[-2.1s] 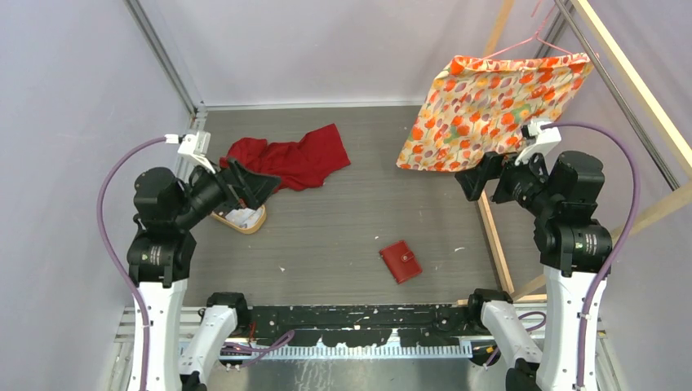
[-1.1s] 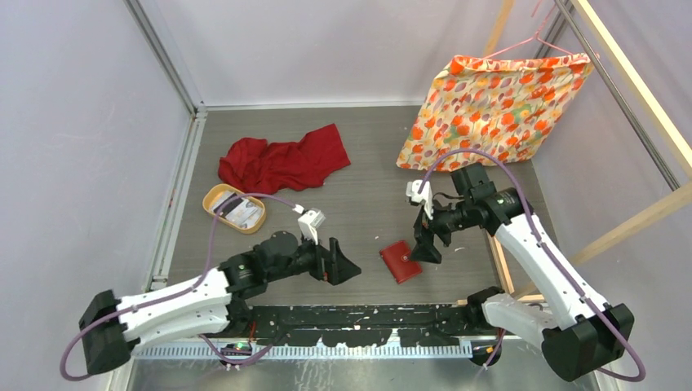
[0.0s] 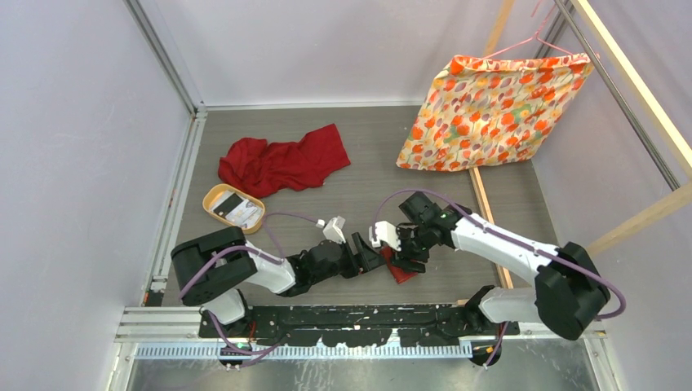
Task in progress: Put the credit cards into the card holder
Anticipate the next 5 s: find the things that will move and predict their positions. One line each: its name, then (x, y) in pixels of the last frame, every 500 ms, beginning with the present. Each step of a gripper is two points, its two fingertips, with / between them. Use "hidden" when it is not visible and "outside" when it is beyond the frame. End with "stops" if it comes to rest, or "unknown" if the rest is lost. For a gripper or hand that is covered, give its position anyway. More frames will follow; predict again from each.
red card holder: (400, 261) (400, 261) (400, 261) (395, 257) (391, 253) (393, 251) (394, 252) (395, 253) (398, 251) (398, 250) (391, 248)
robot's left gripper: (371, 264)/(386, 259) (371, 265)/(386, 258) (376, 265)/(388, 257) (375, 264)/(388, 257) (360, 264)/(376, 258) (360, 263)/(373, 258) (353, 265)/(365, 261) (362, 265)/(375, 261) (375, 265)/(385, 259) (384, 261)/(390, 255) (376, 255)/(376, 254)
robot's right gripper: (405, 270)/(404, 251) (403, 261)/(403, 253) (404, 254)/(404, 254) (396, 241)/(396, 241) (388, 223)/(388, 223) (404, 222)/(412, 216) (395, 233)/(401, 216) (404, 244)/(404, 244) stops

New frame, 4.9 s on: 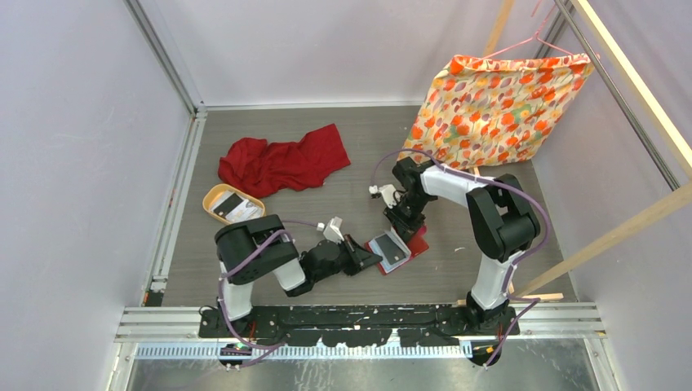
red card holder: (396, 249) (378, 245) (366, 248) (361, 248) (356, 247) (354, 247) (360, 247) (365, 247) (365, 249) (366, 250) (371, 251)
robot's left gripper: (380, 256)/(380, 256) (362, 246)/(363, 245) (350, 248)/(350, 248) (345, 246)/(345, 246) (341, 241)/(342, 241) (340, 242)/(341, 242) (344, 242)/(345, 242) (353, 241)/(354, 241) (351, 243)/(352, 244) stops
robot's right gripper: (402, 245)/(403, 244) (392, 233)/(398, 224) (372, 236)/(380, 235) (368, 229)/(378, 231) (367, 227)/(376, 228) (365, 225)/(373, 227) (363, 226)/(371, 230) (359, 226)/(367, 231) (362, 235)/(370, 239) stops

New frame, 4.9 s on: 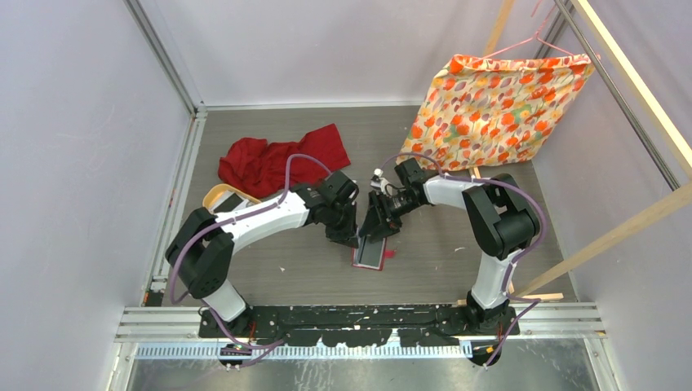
robot's left gripper: (356, 246)/(357, 246) (356, 247)/(357, 247) (360, 247)/(361, 246) (352, 245)/(353, 245) (351, 246)/(351, 246) (349, 251)/(350, 251) (325, 248)/(337, 245) (345, 244)/(355, 242) (354, 242)/(359, 240) (316, 209)/(337, 208) (239, 203)/(269, 194)
robot's right gripper: (361, 235)/(370, 239) (361, 237)/(371, 241) (361, 239)/(371, 243) (363, 238)/(371, 241) (366, 239)/(376, 241) (364, 243)/(375, 242) (368, 243)/(380, 238) (372, 237)/(378, 233) (376, 244)/(377, 244) (377, 231)/(384, 224) (383, 228)/(388, 213)

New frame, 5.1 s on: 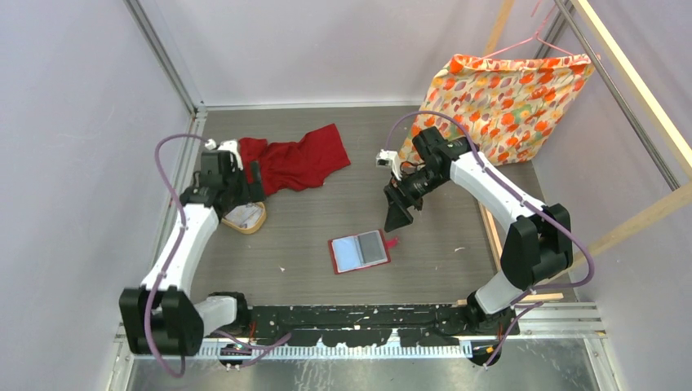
yellow oval tray: (235, 208) (235, 208) (235, 208) (242, 214) (247, 217) (256, 222) (301, 208) (345, 190) (354, 183) stops
white credit card: (234, 208) (234, 208) (234, 208) (244, 215) (251, 218) (259, 223) (303, 209) (347, 191) (356, 184) stops
robot's left gripper: (235, 198)/(264, 193) (237, 198)/(256, 206) (237, 210)/(256, 220) (271, 210)/(289, 219) (262, 207)/(286, 209) (280, 223)/(284, 223) (332, 204)/(333, 203) (379, 178)/(383, 175) (370, 171)/(383, 165) (306, 141)/(332, 139) (256, 161)/(285, 156)
robot's right gripper: (385, 229)/(390, 215) (388, 229)/(392, 215) (389, 231)/(392, 218) (390, 231)/(393, 218) (392, 230)/(395, 217) (393, 231)/(395, 218) (394, 230)/(396, 217) (398, 226)/(402, 213) (400, 227)/(402, 213) (377, 200)/(389, 186) (348, 181)/(372, 175)

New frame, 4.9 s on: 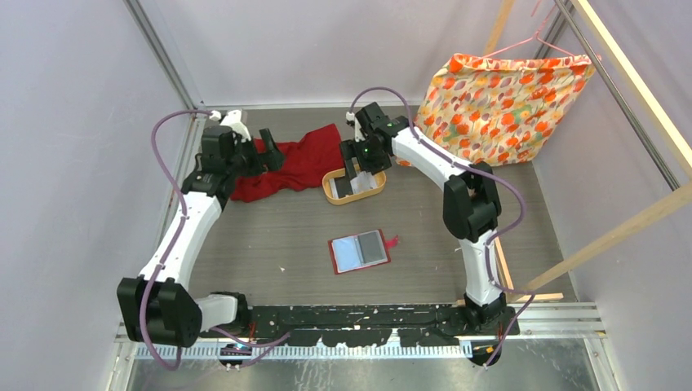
robot's left gripper: (256, 162)/(284, 157) (265, 164)/(292, 161) (267, 165)/(294, 162) (269, 166)/(295, 163) (275, 167)/(300, 163) (301, 169)/(316, 160) (308, 174)/(321, 163) (308, 177)/(321, 166) stops

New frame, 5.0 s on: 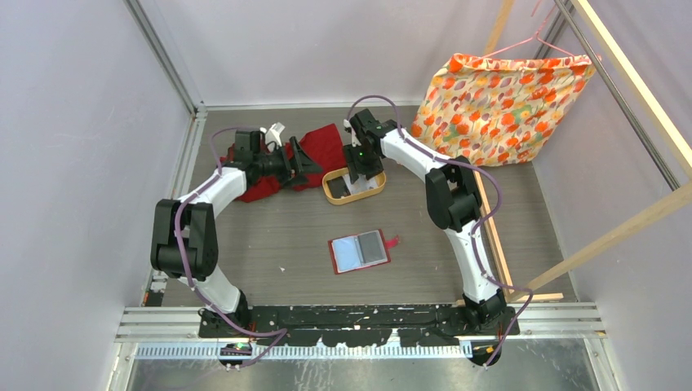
yellow oval tray: (354, 183) (352, 184) (350, 185) (346, 186) (343, 187) stops
white credit card: (355, 183) (352, 184) (349, 185) (345, 186) (342, 186) (341, 185) (341, 184) (341, 181) (341, 177) (341, 172) (340, 170)
robot's left gripper: (310, 181)/(323, 171) (312, 184)/(325, 173) (319, 188)/(330, 179) (320, 188)/(331, 180) (320, 188)/(331, 180) (320, 189)/(331, 180) (320, 189)/(331, 180) (320, 189)/(331, 180) (322, 180)/(331, 173) (323, 170)/(332, 162) (330, 167)/(335, 163)
robot's right gripper: (352, 183)/(366, 179) (355, 183)/(362, 181) (351, 181)/(358, 181) (345, 180)/(350, 181) (340, 179)/(344, 180) (337, 180)/(340, 181) (333, 186)/(337, 186) (343, 187)/(343, 187) (346, 183)/(346, 183) (345, 175)/(345, 175) (340, 172)/(340, 172)

